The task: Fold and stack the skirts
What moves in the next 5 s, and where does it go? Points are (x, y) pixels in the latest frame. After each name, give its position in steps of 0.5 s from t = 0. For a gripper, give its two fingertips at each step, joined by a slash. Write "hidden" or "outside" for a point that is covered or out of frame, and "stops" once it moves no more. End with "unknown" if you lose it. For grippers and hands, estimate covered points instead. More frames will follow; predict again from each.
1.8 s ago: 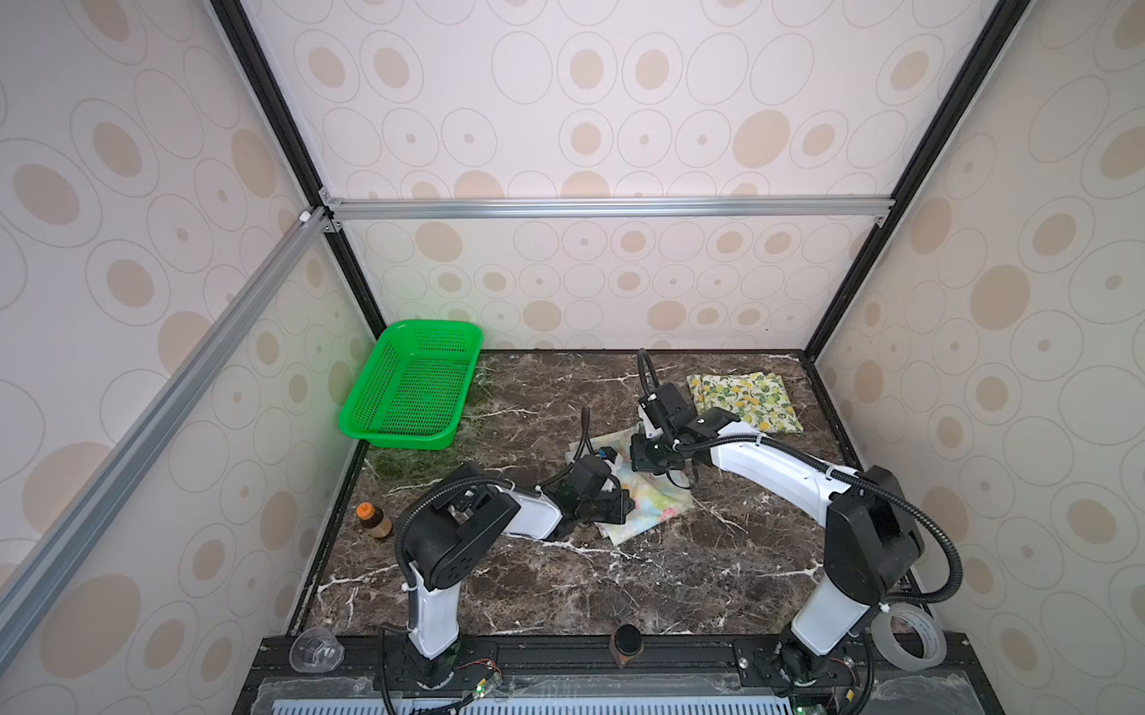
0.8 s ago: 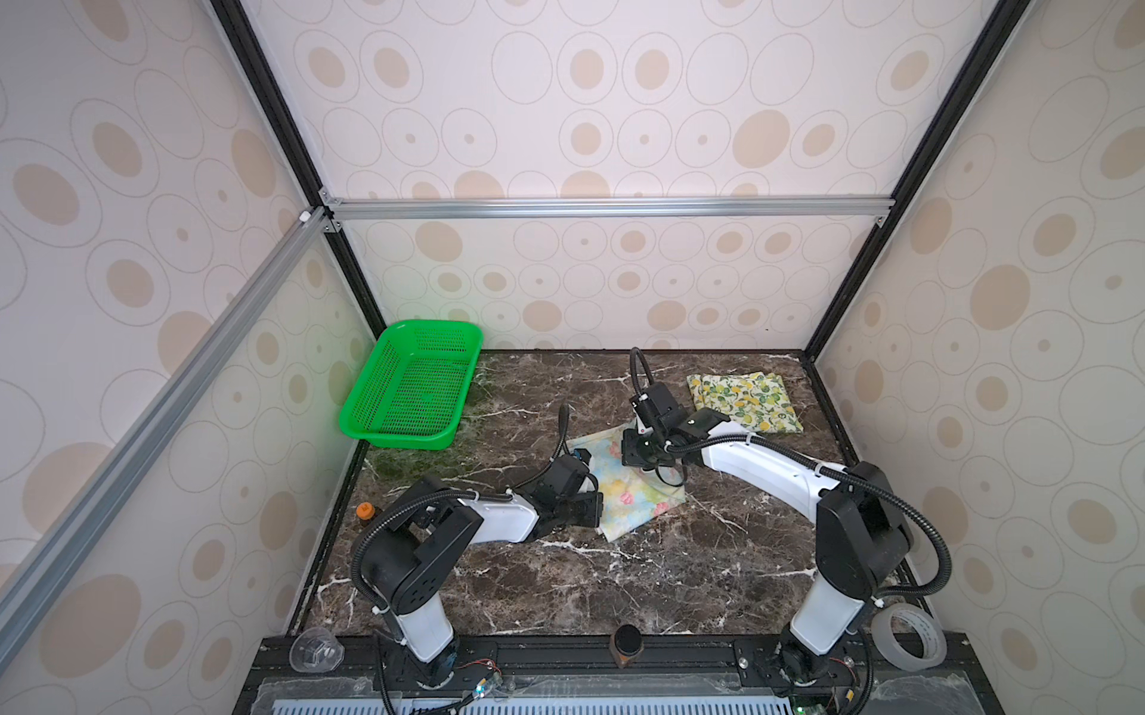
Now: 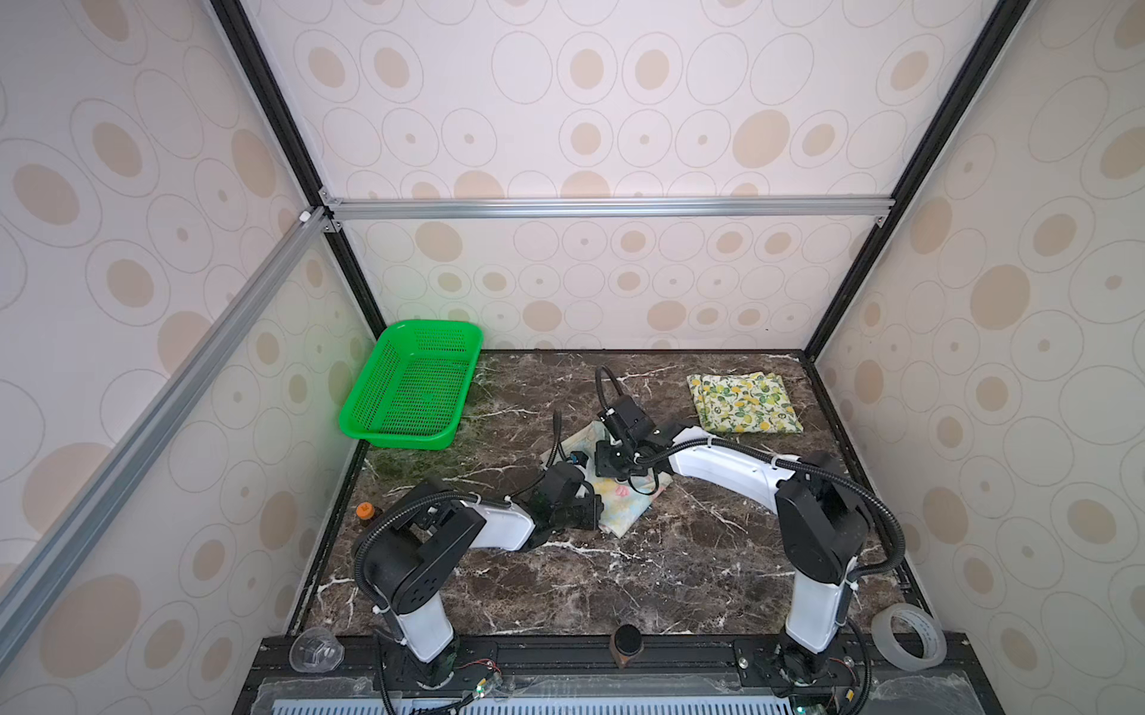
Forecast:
left gripper: (601, 517)/(601, 506) (596, 522)/(596, 509) (587, 512)/(587, 500) (579, 502)/(579, 491) (579, 496)/(579, 485) (583, 491)/(583, 480) (588, 485)/(588, 475) (597, 462)/(597, 449) (601, 460)/(601, 448) (615, 448)/(615, 436) (617, 424)/(615, 411)
right gripper: (598, 470)/(598, 461) (589, 475)/(589, 467) (583, 473)/(583, 464) (576, 471)/(578, 462) (582, 480)/(584, 471) (596, 498)/(597, 488) (609, 515)/(609, 504) (606, 501)/(608, 490) (639, 475)/(641, 465) (638, 499)/(639, 488) (637, 465)/(639, 458)

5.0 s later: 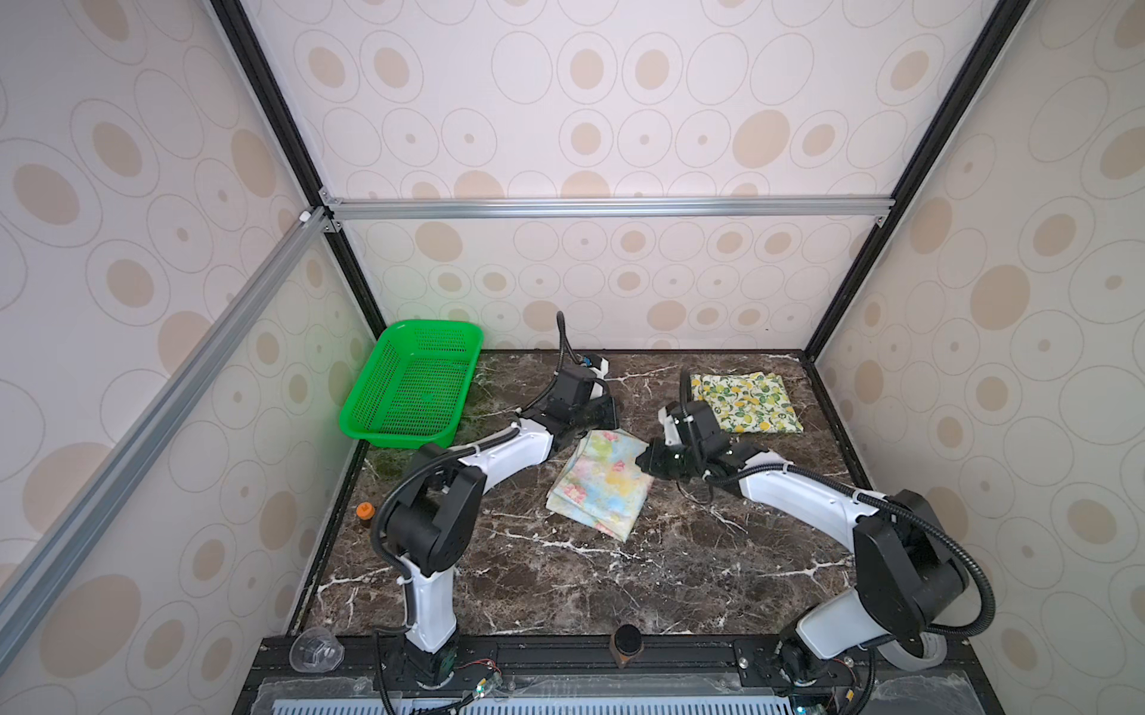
pastel floral skirt: (603, 484) (610, 483) (621, 479) (621, 483) (621, 486) (621, 490) (622, 489) (623, 487) (624, 486) (626, 485) (645, 456)
left gripper: (617, 424)/(615, 411) (598, 499)/(598, 488) (594, 477)/(592, 467) (609, 479)/(608, 468) (624, 481)/(624, 469) (639, 483)/(641, 470) (640, 481)/(642, 470) (642, 480)/(644, 469) (644, 479)/(646, 468) (644, 479)/(646, 468) (622, 441)/(623, 428)
right gripper: (637, 465)/(639, 458) (644, 465)/(646, 458) (651, 502)/(653, 493) (655, 495)/(658, 486) (660, 487)/(664, 478) (664, 479)/(669, 470) (661, 478)/(666, 470) (658, 477)/(662, 470) (655, 475)/(658, 470) (660, 479)/(662, 473) (672, 436)/(674, 430)

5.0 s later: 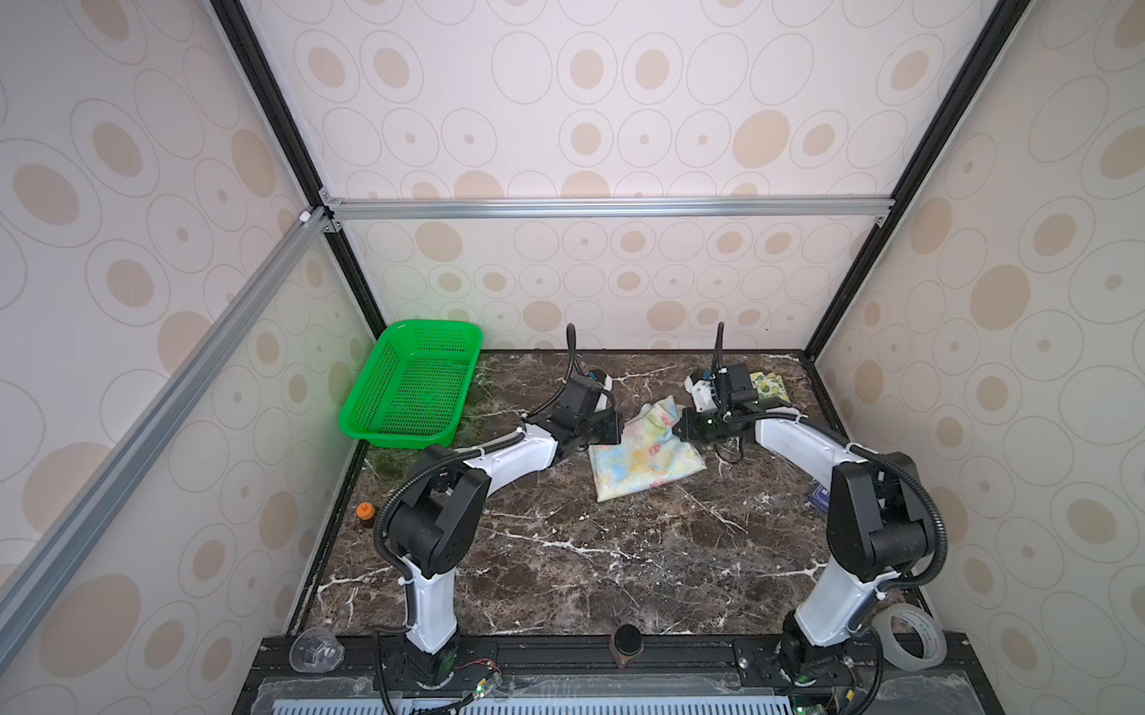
pastel floral skirt: (646, 454) (682, 422) (705, 393) (728, 377) (739, 383) (743, 391) stops
left gripper: (621, 438)/(621, 425) (608, 445)/(608, 431) (607, 445)/(607, 431) (608, 445)/(608, 431) (610, 445)/(610, 431) (610, 442)/(610, 428) (601, 434)/(599, 417) (566, 433)/(563, 414) (492, 456)/(490, 439) (482, 473)/(479, 457) (485, 477)/(481, 461)
right gripper: (673, 433)/(675, 427) (707, 400)/(709, 395) (725, 372)/(726, 366) (744, 352)/(746, 347) (762, 359)/(764, 354) (772, 379)/(774, 374) (781, 388)/(787, 377) (775, 412)/(782, 395) (739, 469)/(741, 452) (731, 477)/(734, 460) (723, 477)/(726, 461)

